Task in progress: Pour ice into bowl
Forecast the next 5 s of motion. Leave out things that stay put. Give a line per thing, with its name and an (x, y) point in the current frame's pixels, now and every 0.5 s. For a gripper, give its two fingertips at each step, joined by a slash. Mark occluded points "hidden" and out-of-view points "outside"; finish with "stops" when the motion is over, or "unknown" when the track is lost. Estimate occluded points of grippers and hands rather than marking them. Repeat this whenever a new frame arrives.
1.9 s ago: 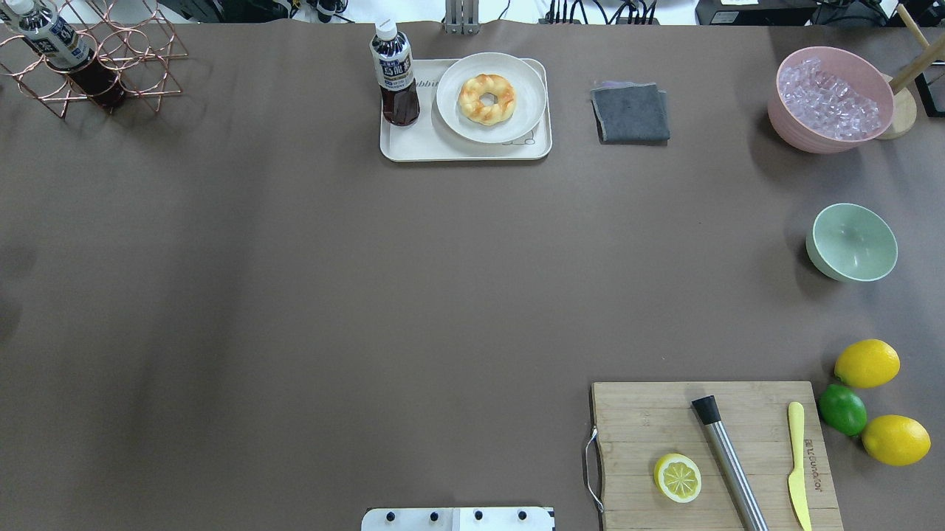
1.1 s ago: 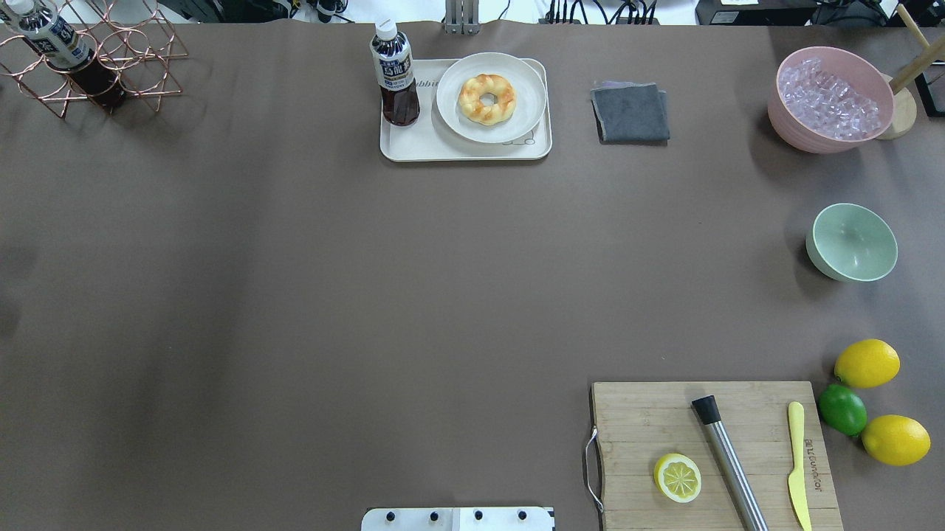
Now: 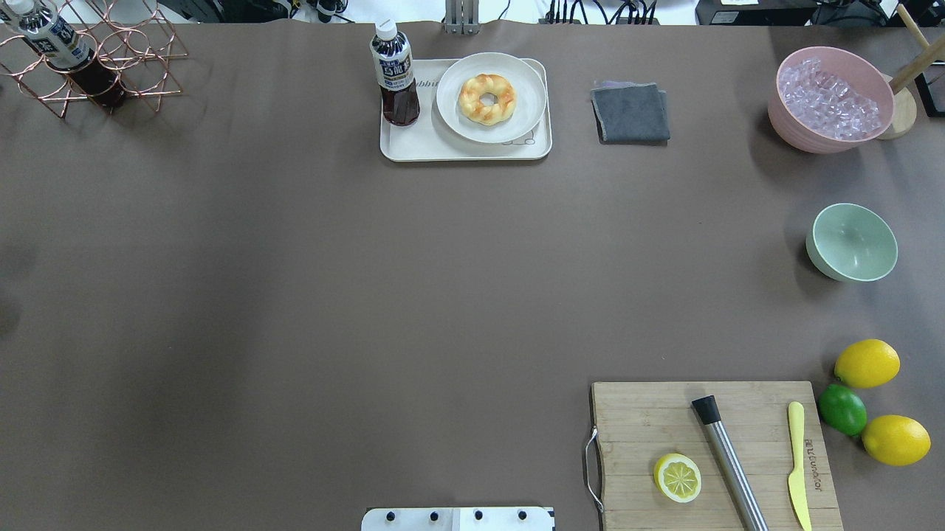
mint green bowl: (852, 243) (852, 243) (852, 243) (852, 243) (852, 243) (852, 243) (852, 243) (851, 243) (839, 243) (814, 200) (772, 164)
robot's right gripper: outside (943, 165)/outside (883, 165)/(935, 158) (866, 182)/(917, 174) (869, 202)/(917, 195) (852, 209)/(900, 203) (859, 231)/(906, 223) (866, 243)/(894, 238) (874, 242)/(877, 241) (855, 214)/(858, 213) (826, 164)/(829, 164)

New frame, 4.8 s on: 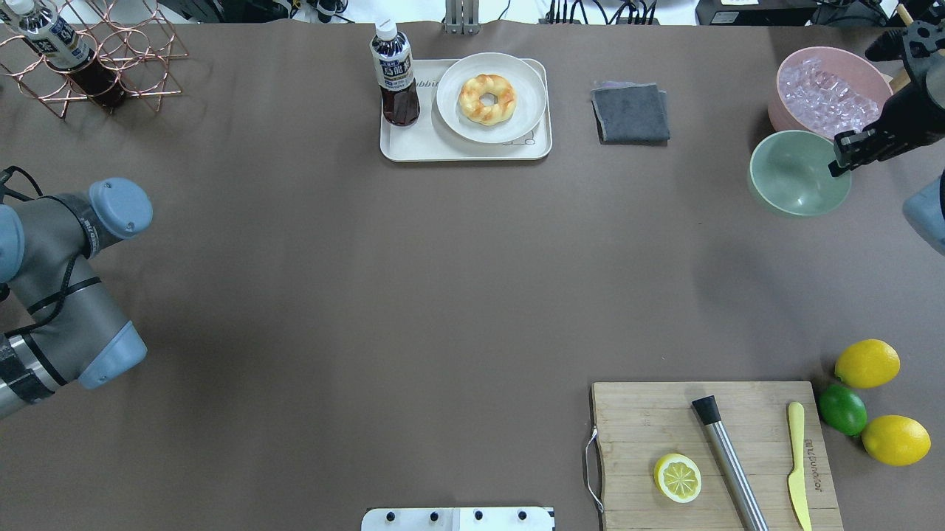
mint green bowl: (799, 174) (732, 150) (637, 140) (524, 157) (453, 188) (391, 228) (354, 266) (360, 275) (366, 263) stops
robot's right gripper: (842, 184)/(845, 183) (781, 147)/(784, 146) (670, 137)/(673, 137) (570, 158)/(573, 158) (490, 194)/(493, 194) (429, 225)/(432, 225) (401, 260)/(404, 261) (402, 281)/(405, 281) (403, 252)/(413, 253) (404, 196)/(460, 203) (553, 107)/(612, 108)

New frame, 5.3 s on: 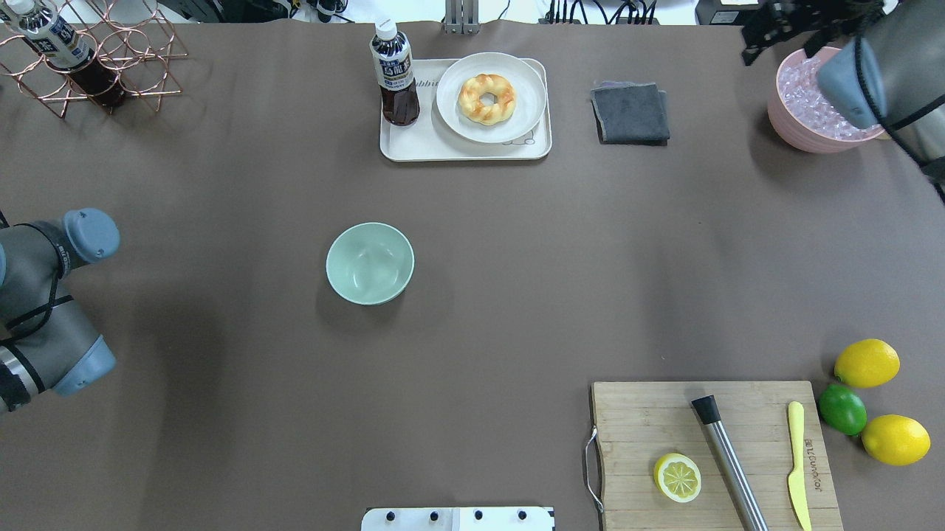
light blue cup: hidden hidden hidden hidden hidden hidden hidden (328, 242) (357, 247) (387, 252) (410, 254)
robot's left gripper: outside outside outside outside/(8, 219) (73, 216)/(99, 178) (156, 229)/(181, 190) (239, 248)/(261, 206) (310, 265)/(330, 222) (347, 280)/(367, 238) (382, 285)/(399, 244) (397, 263)/(410, 220)
robot's right gripper: (692, 68)/(748, 63) (862, 76)/(917, 67) outside outside outside outside outside outside outside stops

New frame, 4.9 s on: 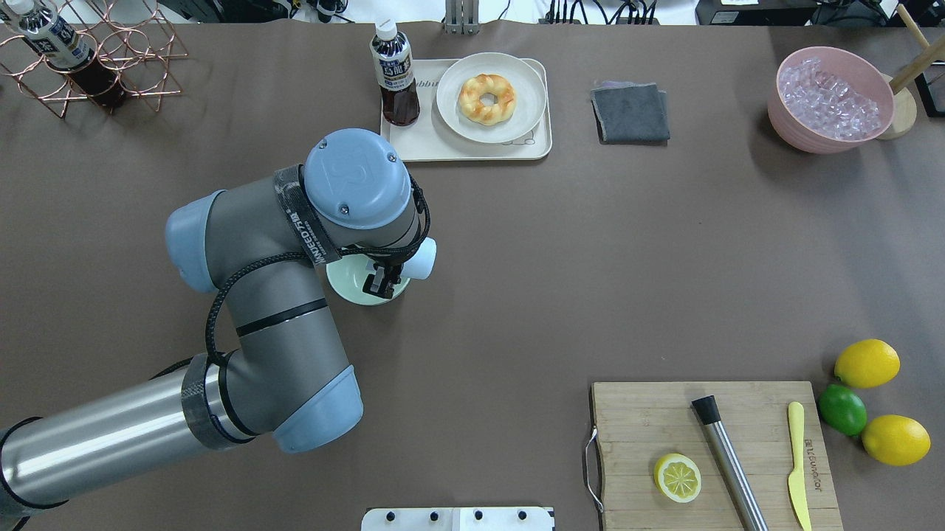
light blue cup: (412, 257) (401, 236) (407, 227) (412, 216) (420, 230) (426, 243) (412, 227) (387, 198) (273, 157) (187, 137) hidden
robot's left gripper: (397, 267)/(410, 224) (392, 260)/(398, 218) (399, 260)/(400, 217) (409, 242)/(403, 199) (421, 254)/(412, 212) (431, 271)/(418, 230) (437, 253)/(419, 211) (389, 218)/(373, 177) (268, 167)/(258, 123) (159, 169)/(156, 124) (40, 194)/(46, 150)

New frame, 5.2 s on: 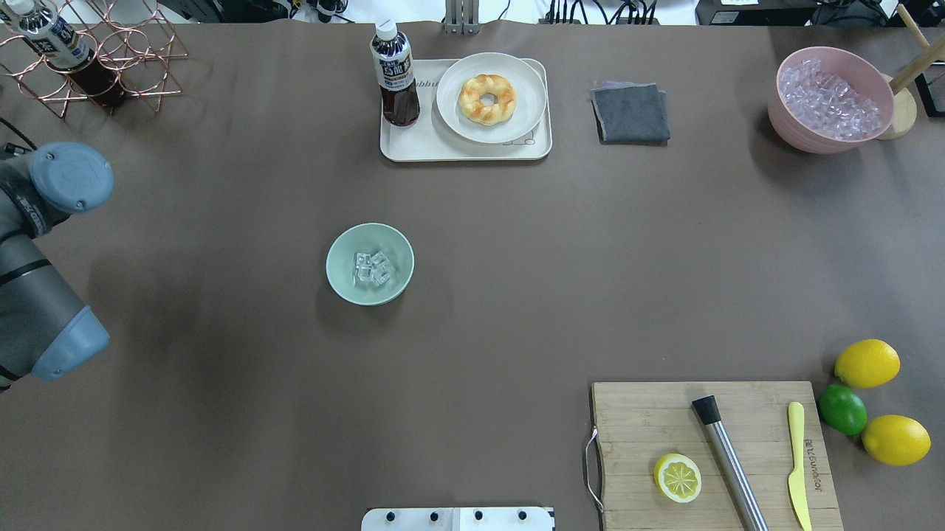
robot's left gripper: outside/(1, 171) outside outside outside outside outside outside outside outside outside outside
robot's right gripper: outside outside outside (866, 107)/(936, 116) (689, 132)/(754, 142) (524, 191)/(584, 201) (419, 235)/(478, 246) (381, 260)/(437, 269) (389, 256)/(442, 264) (399, 254)/(436, 259) (408, 264)/(411, 265)

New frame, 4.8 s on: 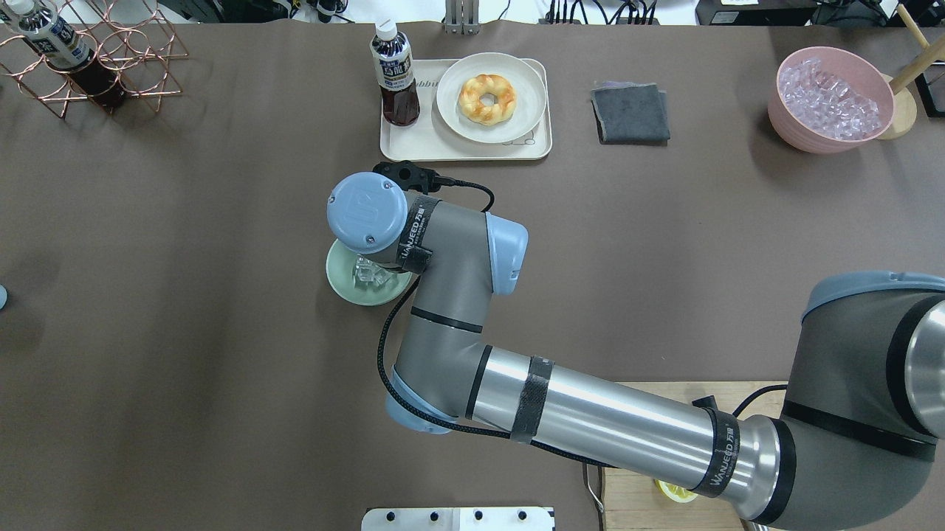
mint green bowl: (369, 264) (368, 240) (388, 196) (428, 171) (602, 164) (777, 157) (857, 165) (899, 176) (913, 196) (913, 210) (908, 214)
clear ice cubes: (374, 268) (371, 246) (391, 205) (429, 181) (594, 175) (759, 169) (835, 176) (877, 185) (892, 204) (892, 217) (886, 220)
robot's right gripper: (403, 260)/(424, 264) (407, 258)/(411, 258) (426, 209)/(429, 210) (497, 158)/(500, 158) (642, 136)/(645, 136) (785, 143)/(788, 143) (876, 155)/(879, 155) (933, 164)/(935, 163) outside outside (930, 209)/(932, 209)

